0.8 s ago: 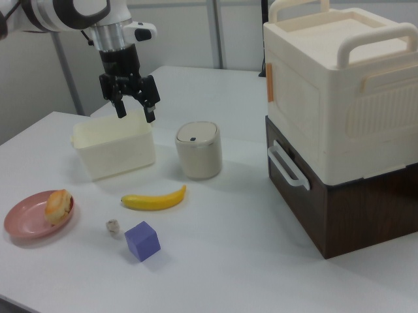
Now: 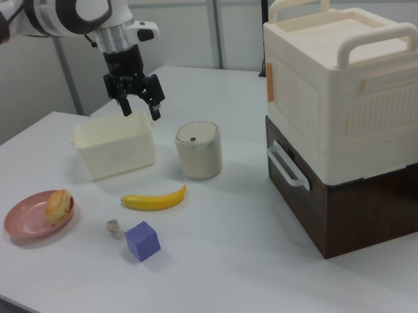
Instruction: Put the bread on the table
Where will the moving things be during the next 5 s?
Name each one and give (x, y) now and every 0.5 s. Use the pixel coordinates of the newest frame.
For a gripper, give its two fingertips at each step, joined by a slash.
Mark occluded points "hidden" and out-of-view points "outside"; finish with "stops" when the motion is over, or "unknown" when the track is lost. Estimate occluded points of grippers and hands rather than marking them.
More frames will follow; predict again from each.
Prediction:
gripper: (156, 118)/(130, 115) (156, 118)/(130, 115) (156, 118)/(130, 115) (154, 122)/(127, 119) (153, 121)/(125, 118) (151, 125)/(122, 122) (121, 142)/(91, 140) (64, 168)/(31, 172) (51, 194)/(22, 202) (60, 196)/(32, 205) (69, 201)/(41, 211)

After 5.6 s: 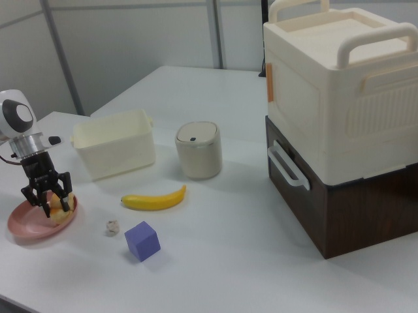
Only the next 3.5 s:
bread roll: (61, 208) (75, 196) (88, 185) (98, 180) (98, 193) (97, 206) stops
yellow banana: (155, 201) (155, 201) (155, 201) (157, 199) (166, 191) (175, 184) stops
gripper: (67, 210)/(50, 216) (60, 203)/(56, 205) (60, 180)/(57, 181) (101, 182)/(98, 182) (110, 179)/(92, 182) (132, 151)/(106, 154) (146, 128)/(120, 126) (150, 119)/(124, 114)

